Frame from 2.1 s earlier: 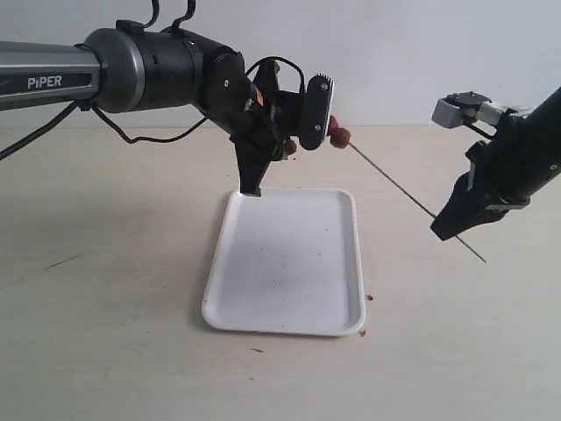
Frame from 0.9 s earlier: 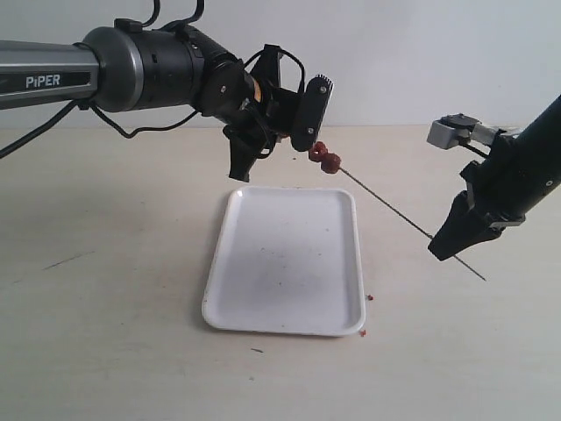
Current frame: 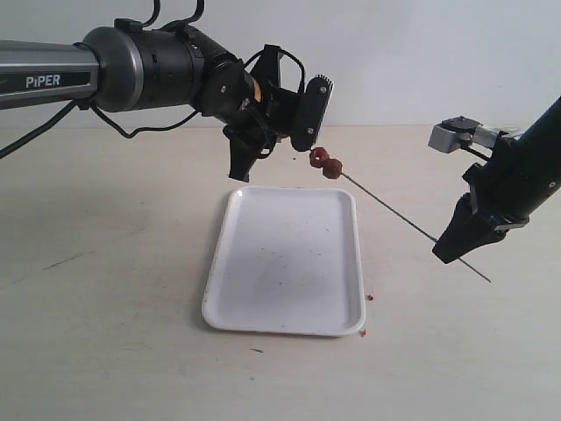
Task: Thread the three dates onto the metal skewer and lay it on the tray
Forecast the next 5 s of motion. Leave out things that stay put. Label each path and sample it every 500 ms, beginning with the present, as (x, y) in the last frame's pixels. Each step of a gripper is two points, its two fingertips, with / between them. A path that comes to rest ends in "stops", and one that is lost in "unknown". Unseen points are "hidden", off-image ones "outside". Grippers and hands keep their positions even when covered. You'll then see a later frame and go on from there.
thin metal skewer: (391, 208) (393, 209) (393, 207) (393, 206) (394, 206) (394, 206) (393, 207) (393, 207) (392, 206) (382, 195) (376, 180)
red date: (332, 168) (334, 169) (335, 167) (336, 165) (337, 163) (338, 165) (336, 166) (336, 166) (336, 166) (329, 155) (332, 146)
red date: (319, 158) (321, 158) (322, 156) (323, 153) (324, 152) (325, 154) (323, 155) (322, 155) (322, 155) (316, 145) hidden
robot's left gripper: (280, 121)/(275, 141) (290, 124)/(284, 144) (292, 122)/(285, 142) (291, 111)/(285, 131) (282, 113)/(276, 133) (279, 109)/(273, 128) (279, 108)/(273, 127) (282, 108)/(276, 128) (287, 115)/(280, 134) (299, 118)/(292, 137) (320, 123)/(312, 143)
robot's right gripper: (437, 256)/(437, 256) (439, 257)/(439, 257) (441, 258)/(442, 257) (441, 257)/(442, 256) (441, 256)/(442, 255) (441, 256)/(441, 255) (440, 256)/(441, 255) (440, 256)/(440, 255) (440, 255)/(440, 255) (428, 245)/(428, 244) (412, 226)/(413, 226)

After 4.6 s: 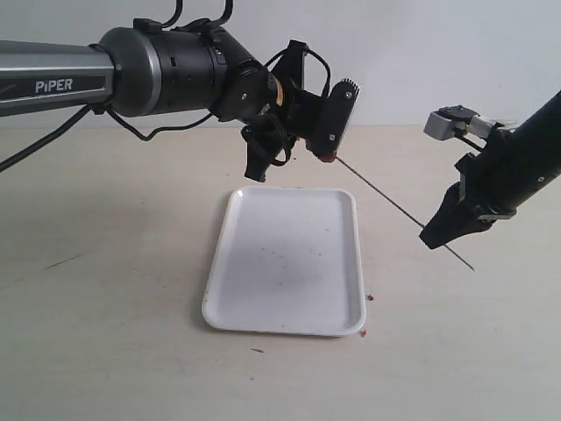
thin metal skewer: (380, 192) (375, 177) (364, 164) (323, 159) (283, 154) (297, 218) (291, 246) (280, 249) stops
red date: (327, 153) (333, 144) (332, 137) (305, 141) (279, 144) (296, 200) (289, 225) (281, 238) stops
red date: (315, 143) hidden hidden hidden (271, 131) (295, 192) (288, 218) (282, 225) stops
red date: hidden hidden hidden hidden (266, 119) (295, 184) (289, 212) (283, 214) stops
robot's left gripper: (302, 118)/(295, 138) (324, 124)/(316, 144) (328, 112)/(315, 157) (248, 90)/(249, 93) (204, 42)/(205, 43) (133, 54)/(134, 54) (119, 58)/(120, 58) (115, 64)/(116, 64) (12, 84)/(14, 85) outside outside
robot's right gripper: (424, 242)/(425, 241) (407, 218)/(408, 218) (400, 202)/(400, 202) (384, 178)/(384, 178) (299, 202)/(300, 203) (290, 261)/(291, 262) (281, 286)/(287, 289) (269, 281)/(309, 297) (289, 185)/(321, 180) (415, 45)/(416, 45) outside

